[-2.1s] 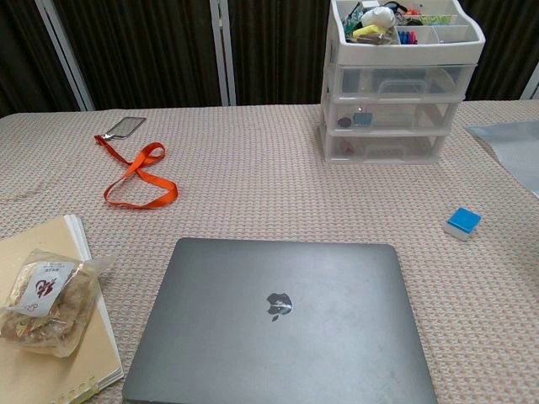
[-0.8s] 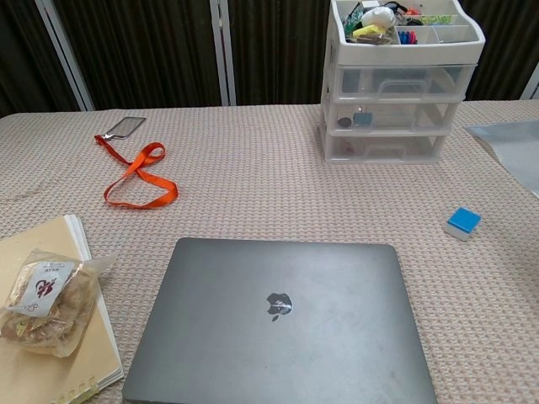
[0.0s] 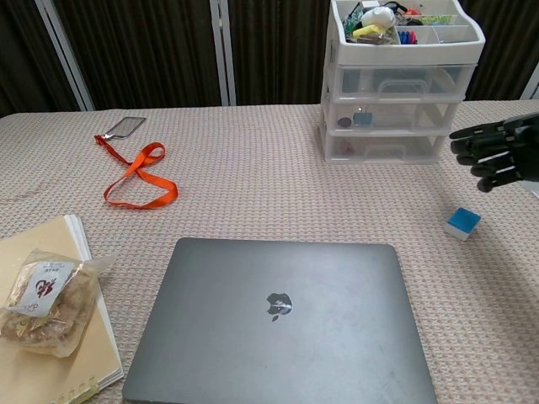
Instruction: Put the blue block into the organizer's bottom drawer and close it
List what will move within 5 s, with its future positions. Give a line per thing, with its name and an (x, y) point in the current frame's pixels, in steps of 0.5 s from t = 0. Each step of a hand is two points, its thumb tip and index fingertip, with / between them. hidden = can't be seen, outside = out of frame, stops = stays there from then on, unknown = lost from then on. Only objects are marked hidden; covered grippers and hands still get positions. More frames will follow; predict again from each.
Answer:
translucent drawer with pink item: (382, 144) (382, 144) (382, 144) (382, 144) (382, 144) (382, 144) (382, 143) (379, 144) (377, 149) (376, 156) (376, 159)
five-fingered robot hand: (451, 136)/(453, 147) (402, 150)/(403, 146) (382, 162)/(387, 153) (376, 165)/(381, 156) (373, 161)/(376, 146) (376, 155)/(377, 144) (371, 150)/(377, 141) (366, 152)/(374, 145) (362, 160)/(371, 153) (360, 169)/(371, 163) (358, 180)/(370, 173)

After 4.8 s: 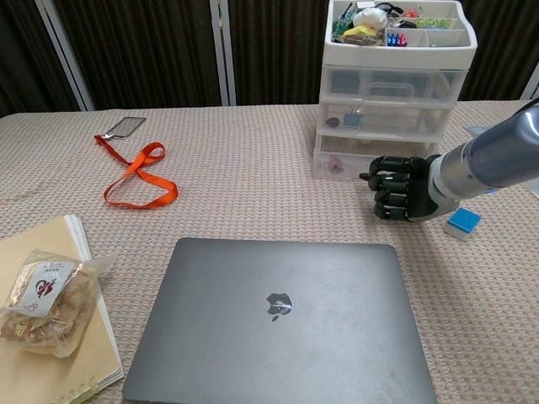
five-fingered robot hand: (360, 176)/(372, 169) (363, 178)/(372, 175) (398, 149)/(394, 163) (424, 169)/(422, 146) (422, 185)/(421, 154) (410, 192)/(408, 174) (413, 197)/(409, 182) (414, 205)/(410, 172) (434, 222)/(433, 151) (451, 229)/(448, 179) (457, 237)/(457, 196)

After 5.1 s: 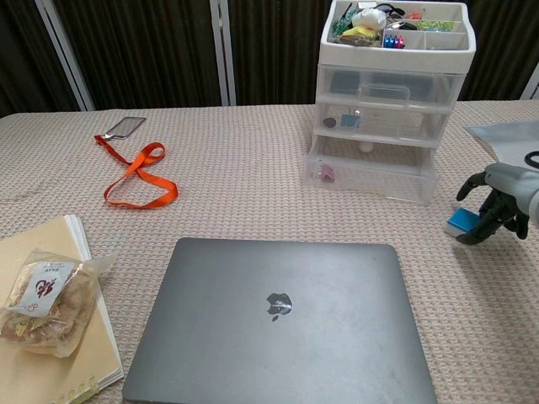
blue and white block: (462, 223) (463, 220) (462, 217) (458, 197) (452, 148) (436, 155) (431, 158) (421, 170) (416, 176) stops
five-fingered robot hand: (457, 238)/(458, 199) (463, 233)/(465, 201) (464, 230)/(468, 206) (462, 210)/(465, 186) (455, 162)/(460, 138) (439, 166)/(446, 144) (434, 167)/(441, 147) (427, 166)/(436, 137) (423, 169)/(437, 126) (429, 173)/(428, 141) (446, 206)/(398, 145)

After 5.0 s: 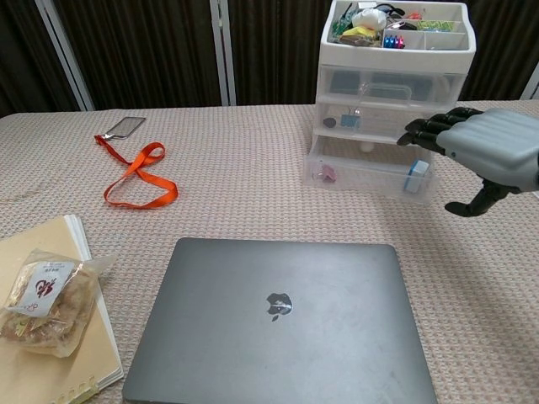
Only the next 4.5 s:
blue and white block: (416, 176) hidden hidden hidden hidden hidden hidden hidden hidden (415, 153)
translucent drawer with pink item: (371, 168) (371, 168) (371, 168) (371, 168) (372, 160) (372, 150) stops
five-fingered robot hand: (446, 206)/(399, 143) (434, 208)/(377, 170) (425, 204)/(370, 184) (427, 202)/(375, 191) (433, 194)/(383, 185) (438, 180)/(393, 173) (440, 177)/(396, 169) outside outside outside

